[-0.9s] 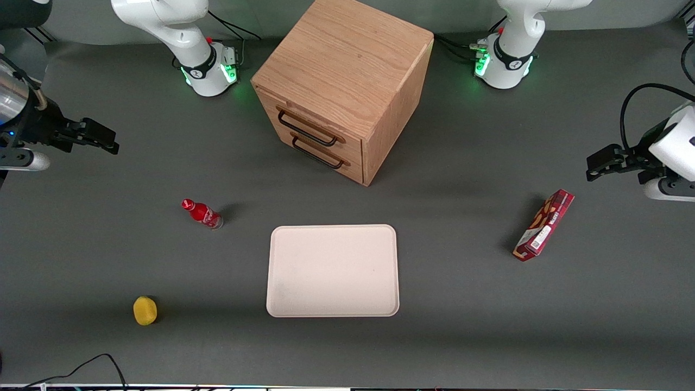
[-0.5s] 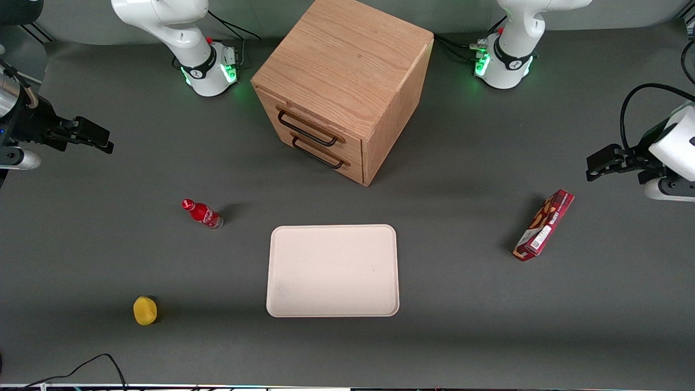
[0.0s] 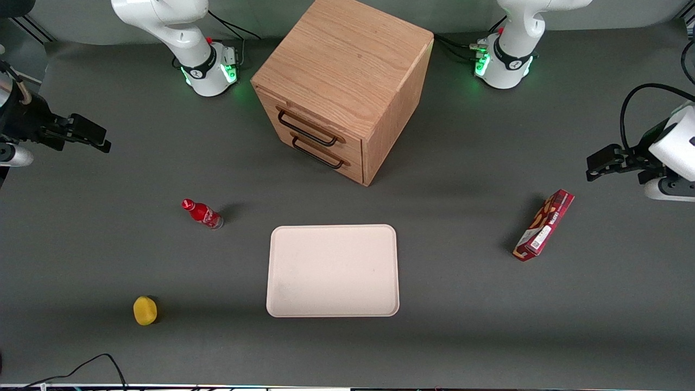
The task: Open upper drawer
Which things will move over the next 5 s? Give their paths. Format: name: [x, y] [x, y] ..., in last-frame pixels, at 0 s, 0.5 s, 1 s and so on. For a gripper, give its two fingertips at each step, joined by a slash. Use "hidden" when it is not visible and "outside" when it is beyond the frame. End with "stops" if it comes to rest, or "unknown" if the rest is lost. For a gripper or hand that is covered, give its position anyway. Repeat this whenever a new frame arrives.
gripper: [65, 147]/[108, 149] [68, 146]/[111, 143] [144, 130]/[184, 107] [221, 115]/[251, 81] [255, 156]/[279, 126] [282, 160]/[304, 132] [284, 157]/[307, 131] [289, 158]/[311, 132] [291, 159]/[312, 134] [292, 160]/[313, 135] [290, 169]/[311, 144]

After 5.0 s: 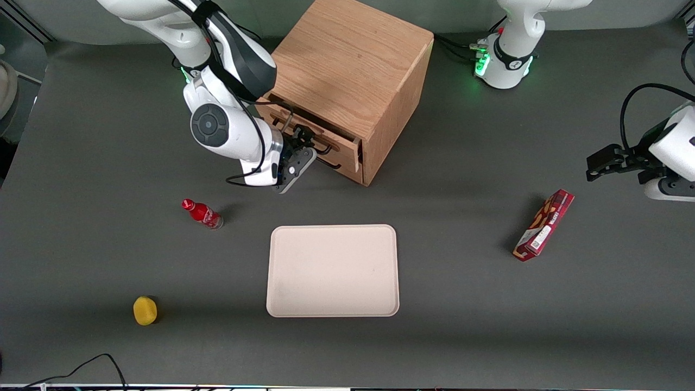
wooden upper drawer with black handle: [332, 96] [323, 108] [316, 119] [309, 130] [302, 138] [297, 146] [293, 153] [288, 159] stops
gripper: [290, 169]/[311, 144] [282, 184]/[303, 159] [272, 194]/[294, 169] [263, 205]/[285, 180] [255, 214]/[277, 188] [244, 222]/[266, 195] [235, 230]/[257, 202] [229, 235]/[250, 207] [197, 226]/[223, 193] [135, 170]/[182, 154] [63, 145]/[106, 152]

